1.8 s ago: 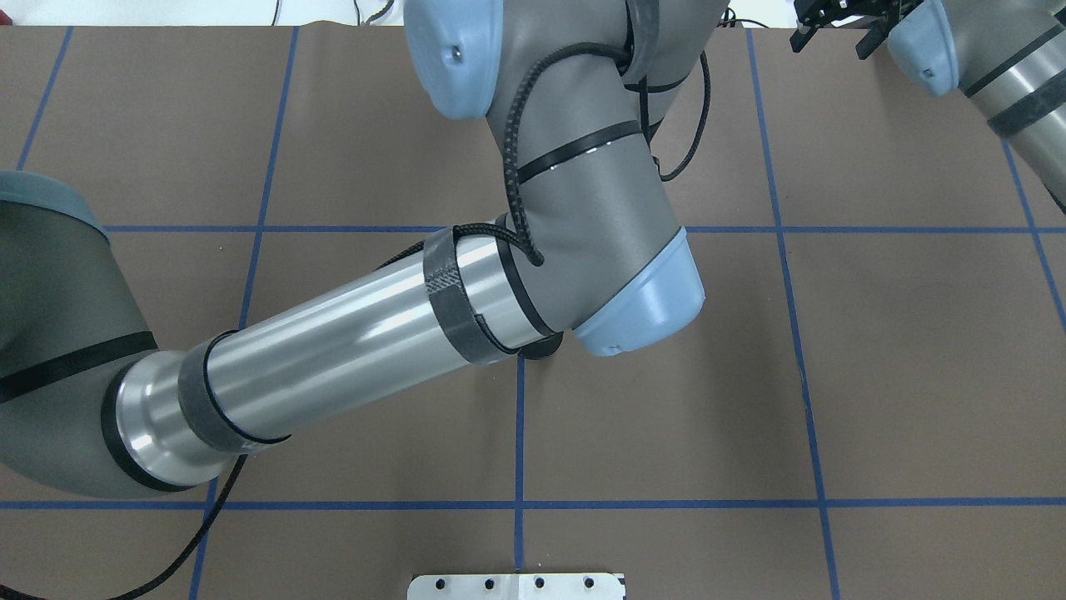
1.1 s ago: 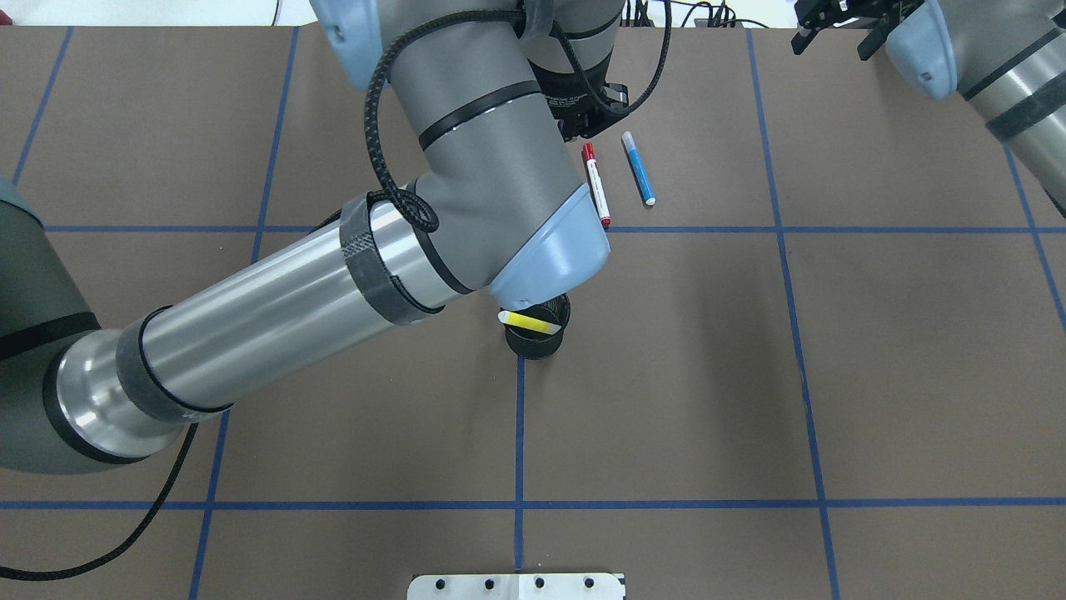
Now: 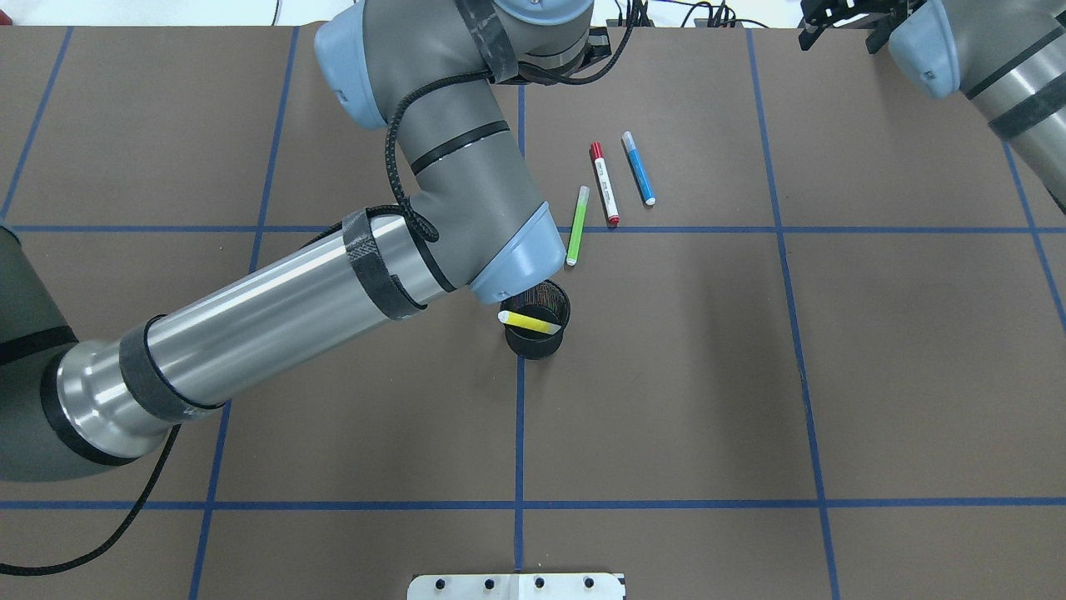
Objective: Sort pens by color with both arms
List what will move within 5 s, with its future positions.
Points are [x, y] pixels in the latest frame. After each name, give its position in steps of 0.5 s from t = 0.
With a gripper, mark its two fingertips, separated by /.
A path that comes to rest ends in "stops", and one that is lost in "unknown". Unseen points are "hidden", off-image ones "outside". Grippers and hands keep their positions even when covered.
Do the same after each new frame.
robot's left gripper: [548, 76]/[548, 76] [529, 88]/[547, 85] [458, 118]/[533, 115] [326, 124]/[405, 135] [233, 109]/[309, 129] [183, 95]/[257, 119] stops
robot's right gripper: [803, 46]/[866, 48] [800, 46]/[863, 48] [767, 51]/[831, 60] [685, 91]/[753, 112] [570, 171]/[643, 192] [485, 233]/[553, 256] [484, 269]/[543, 289] [485, 299]/[531, 313] [492, 309]/[530, 320] [495, 311]/[528, 320] [500, 316]/[522, 322]

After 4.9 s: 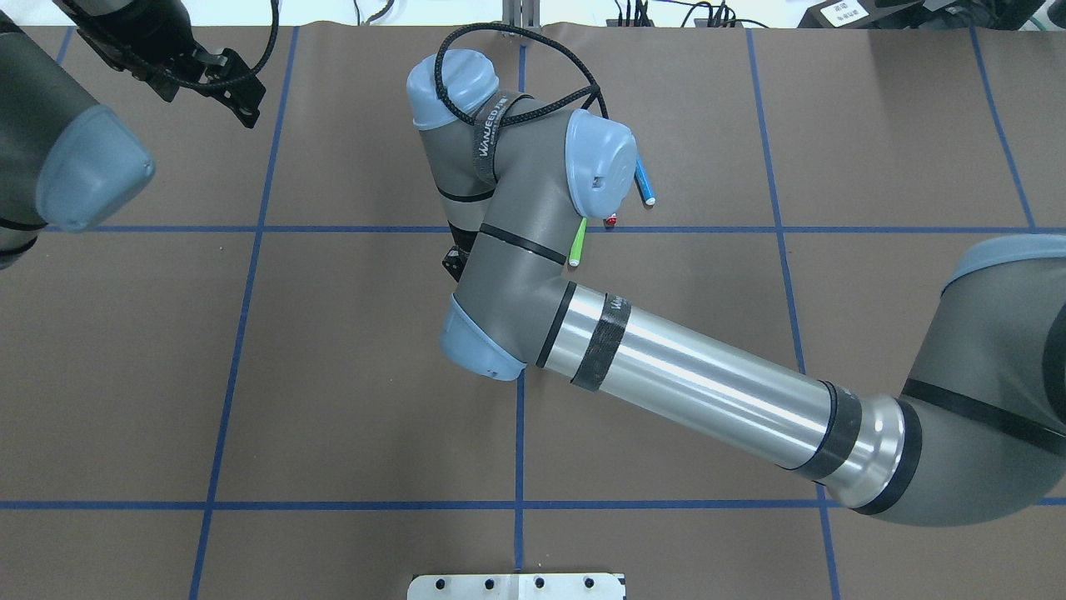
robot's left gripper: [177, 96]/[252, 121] [177, 96]/[252, 121] [177, 96]/[252, 121] [177, 97]/[252, 121] [182, 102]/[256, 125] [182, 103]/[256, 125] [183, 104]/[257, 127] [185, 105]/[258, 128] [184, 106]/[257, 128] [176, 108]/[249, 129] [81, 76]/[154, 103]
robot's right gripper: [499, 315]/[523, 321] [502, 317]/[514, 320] [496, 304]/[508, 308] [496, 271]/[509, 275] [507, 219]/[521, 222] [516, 180]/[530, 181] [519, 174]/[531, 174] [523, 197]/[534, 196] [506, 182]/[547, 180] [521, 127]/[586, 125] [631, 82]/[695, 77]

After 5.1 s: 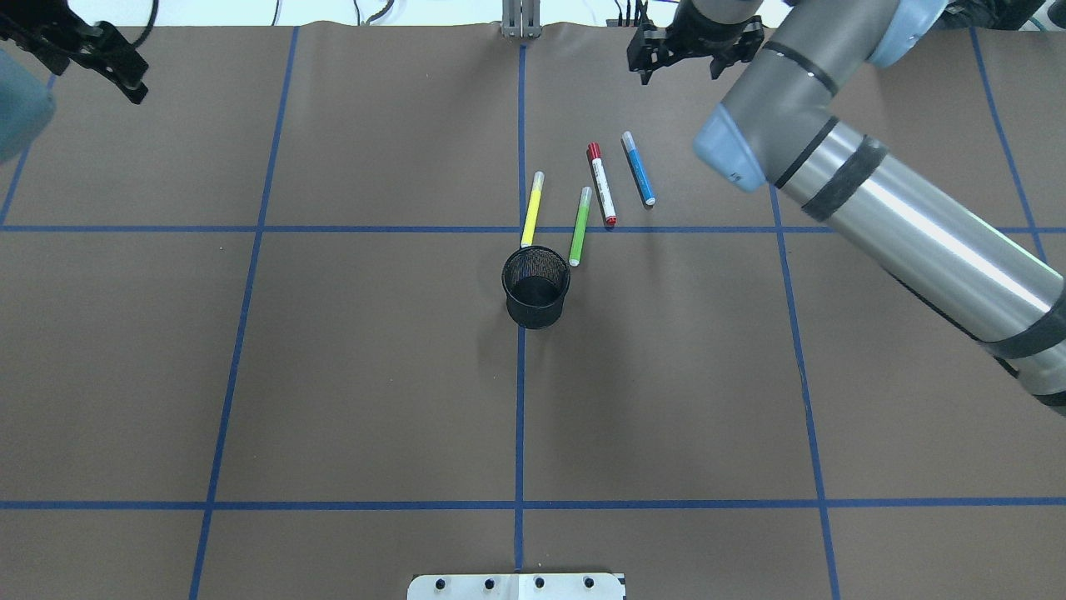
robot's left gripper: [65, 70]/[138, 98] outside outside outside outside outside outside outside stops
robot's right gripper: [647, 79]/[711, 73] [816, 70]/[877, 55] [985, 104]/[1040, 81] outside outside outside outside stops

